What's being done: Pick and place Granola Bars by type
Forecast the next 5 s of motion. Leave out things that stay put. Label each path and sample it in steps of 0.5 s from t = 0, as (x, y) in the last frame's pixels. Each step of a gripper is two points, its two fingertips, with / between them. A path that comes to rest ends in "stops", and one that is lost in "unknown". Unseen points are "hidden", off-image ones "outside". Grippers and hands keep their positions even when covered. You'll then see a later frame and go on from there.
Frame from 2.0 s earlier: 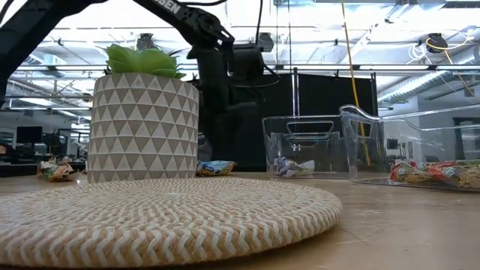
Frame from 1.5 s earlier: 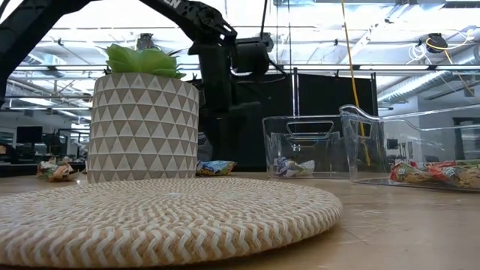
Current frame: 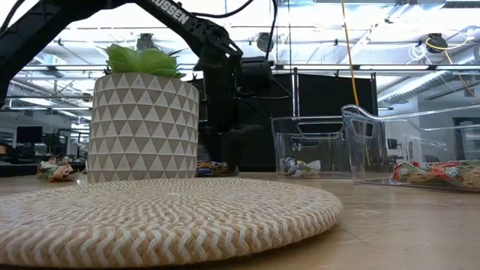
blue granola bar: (214, 168) (225, 130) (269, 79) (310, 101) (331, 136) (338, 154) (343, 169) stops
robot's left gripper: (219, 166)/(232, 171) (226, 164)/(227, 164) (278, 67)/(278, 67) (319, 109)/(320, 108) (315, 115)/(326, 106) (207, 77)/(219, 75) (145, 94)/(157, 93) (106, 141)/(121, 143) (108, 154)/(125, 153) (114, 155)/(131, 153) (110, 158)/(127, 158)

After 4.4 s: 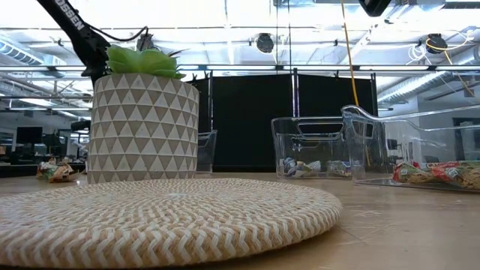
clear plastic bin: (180, 151) (180, 151) (180, 151) (180, 151) (166, 151) (160, 151) (163, 150) (166, 151) stops
robot's left gripper: (114, 155)/(131, 152) (111, 158)/(128, 158) (108, 161)/(125, 163) (106, 163)/(123, 166) (101, 167)/(117, 172) (103, 168)/(118, 172) (106, 169)/(117, 172) (122, 154)/(122, 155) (150, 102)/(150, 102) (180, 125)/(180, 125) (188, 144)/(194, 142)

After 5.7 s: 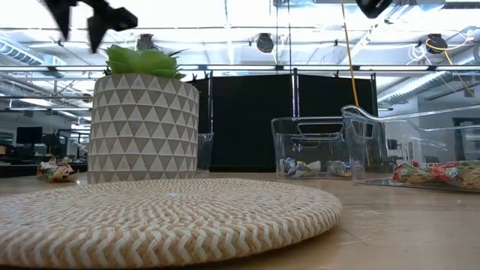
green and orange granola bar: (57, 171) (57, 171) (57, 171) (57, 171) (57, 171) (57, 171) (57, 171) (57, 171) (67, 152) (83, 119) (99, 87)
robot's left gripper: (94, 54)/(67, 42) (57, 96)/(19, 92) (67, 144)/(27, 147) (74, 140)/(37, 144) (63, 111)/(29, 112) (84, 120)/(68, 122) (47, 108)/(83, 105) (33, 144)/(71, 143) (35, 178)/(72, 172) (69, 173)/(71, 172) (94, 111)/(95, 111)

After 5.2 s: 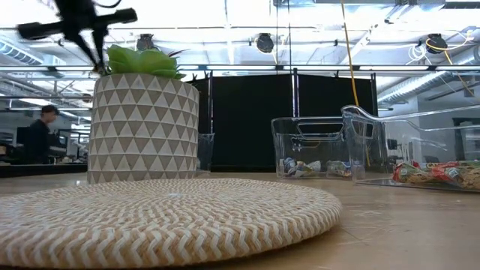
brown and silver granola bar: hidden hidden hidden hidden hidden hidden hidden hidden hidden (186, 25) (199, 87)
robot's left gripper: (104, 77)/(104, 76) (136, 103)/(136, 103) (154, 134)/(157, 133) (129, 51)/(119, 29) outside outside outside outside outside (199, 14)/(200, 13) (207, 92)/(207, 92)

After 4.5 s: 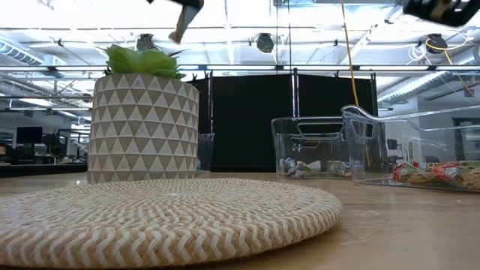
brown and silver granola bar: (185, 21) (198, 83) (198, 110) (188, 121) hidden hidden hidden hidden hidden hidden hidden
clear bin with red bars: (421, 149) (421, 149) (427, 149) (427, 149) (428, 148) (432, 144) (433, 150) stops
robot's left gripper: (200, 9)/(201, 8) (206, 89)/(207, 89) (207, 110)/(208, 110) (194, 125)/(195, 125) (186, 148)/(191, 148) (195, 124)/(206, 121) (194, 112)/(205, 108) stops

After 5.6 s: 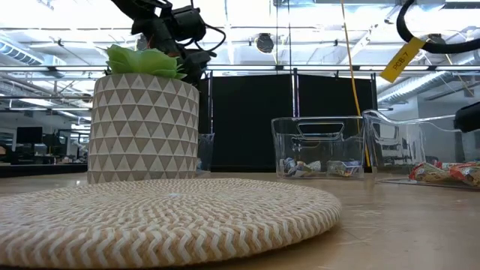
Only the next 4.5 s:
brown and silver granola bar: hidden hidden hidden hidden hidden hidden (194, 64) (189, 119) (193, 142) hidden
robot's left gripper: (193, 114)/(203, 108) (193, 70)/(198, 57) outside outside outside outside (202, 73)/(203, 72) (184, 137)/(185, 137) (186, 156)/(190, 153) (185, 82)/(191, 60)

